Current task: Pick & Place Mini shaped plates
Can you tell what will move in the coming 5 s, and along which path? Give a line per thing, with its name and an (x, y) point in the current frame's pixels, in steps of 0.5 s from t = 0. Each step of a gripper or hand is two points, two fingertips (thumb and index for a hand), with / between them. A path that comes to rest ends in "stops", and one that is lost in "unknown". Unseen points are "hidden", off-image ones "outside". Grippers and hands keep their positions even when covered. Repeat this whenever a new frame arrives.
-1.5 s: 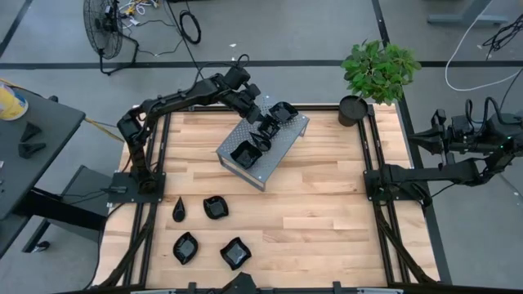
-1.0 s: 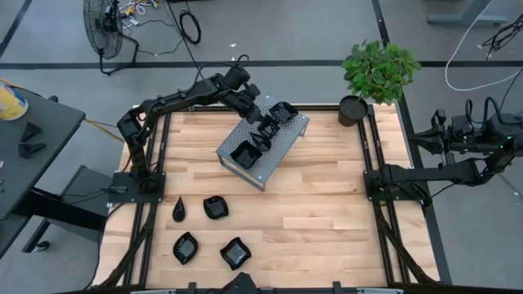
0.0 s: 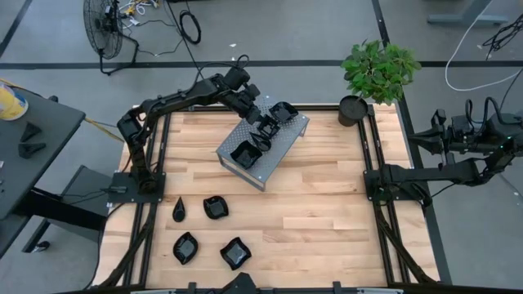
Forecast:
robot's left gripper: (264, 120)/(264, 120) (265, 119)/(265, 119) (265, 118)/(266, 120) (260, 115)/(262, 117) (248, 113)/(250, 115) (240, 122)/(241, 125) (240, 136)/(241, 140) (241, 154)/(241, 159) (223, 166)/(224, 170) (209, 174)/(210, 178) (208, 180)/(209, 189)

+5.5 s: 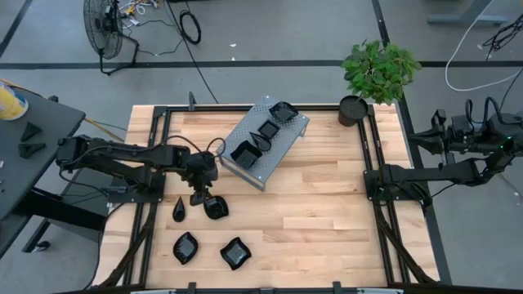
black rounded wavy dish: (216, 207) (216, 207) (216, 207) (216, 207) (214, 210) (214, 210) (217, 208) (220, 199) (236, 165) (251, 123) (262, 102)
robot's left gripper: (213, 187)/(212, 197) (211, 190)/(212, 200) (214, 195)/(214, 205) (213, 198)/(213, 204) (213, 202)/(213, 204) (213, 203)/(213, 203) (215, 200)/(215, 201) (215, 193)/(215, 193) (233, 161)/(233, 161) (247, 110)/(247, 110) (254, 94)/(254, 95)

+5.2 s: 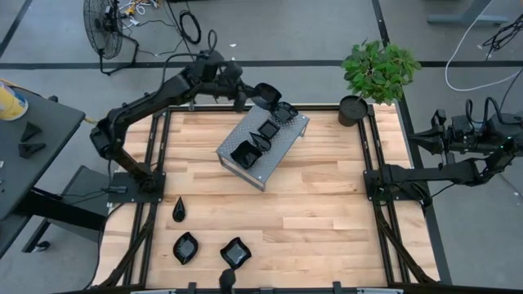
black rounded wavy dish: (266, 96) (279, 86) (284, 97) (284, 106) (281, 110) stops
human hand: outside outside (224, 292)/(210, 281) (237, 292)/(219, 276) (238, 292)/(220, 277) (239, 292)/(221, 278) (237, 292)/(221, 278) (230, 292)/(215, 280) (222, 292)/(211, 286) outside outside
robot's left gripper: (258, 92)/(258, 93) (273, 82)/(273, 83) (277, 95)/(278, 96) (277, 103)/(277, 104) (277, 102)/(277, 103) (277, 102)/(278, 102) (276, 100)/(279, 101) (276, 93)/(279, 95) (260, 110)/(263, 114) (249, 131)/(251, 137) (236, 160)/(238, 166)

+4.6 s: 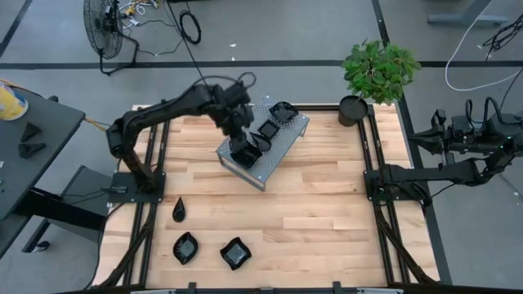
robot's left gripper: (245, 139)/(247, 145) (233, 165)/(234, 172) (213, 182)/(210, 189) (197, 198)/(189, 201) (189, 201)/(181, 203) (185, 200)/(178, 203) (191, 203)/(184, 205) (189, 206)/(183, 209) (188, 207)/(182, 209) stops

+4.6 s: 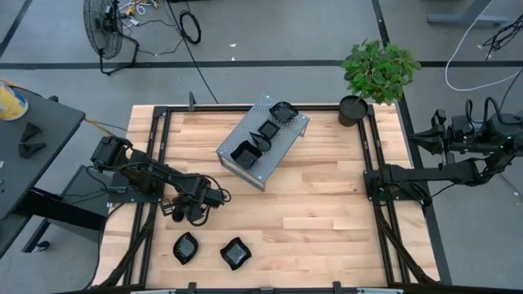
black teardrop dish: (178, 211) (181, 208) (183, 206) (202, 188) (228, 159) (251, 129) (258, 135) (261, 140) stops
robot's left gripper: (185, 207)/(182, 208) (182, 207)/(181, 207) (177, 202)/(177, 203) (206, 186)/(206, 186) (228, 147)/(228, 147) (249, 122)/(249, 122) (260, 130)/(260, 130) (261, 134)/(261, 135) (261, 134)/(261, 134) (261, 132)/(260, 135) (254, 133)/(252, 136)

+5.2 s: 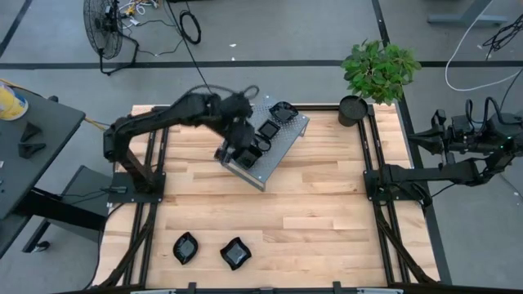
robot's left gripper: (248, 142)/(247, 146) (228, 179)/(226, 183) (225, 203)/(222, 210) (220, 218)/(217, 233) (218, 231)/(222, 243) (224, 240)/(231, 251) (223, 242)/(230, 253) (225, 239)/(231, 248) (225, 240)/(230, 248) (226, 244)/(229, 248) (228, 246)/(229, 247)

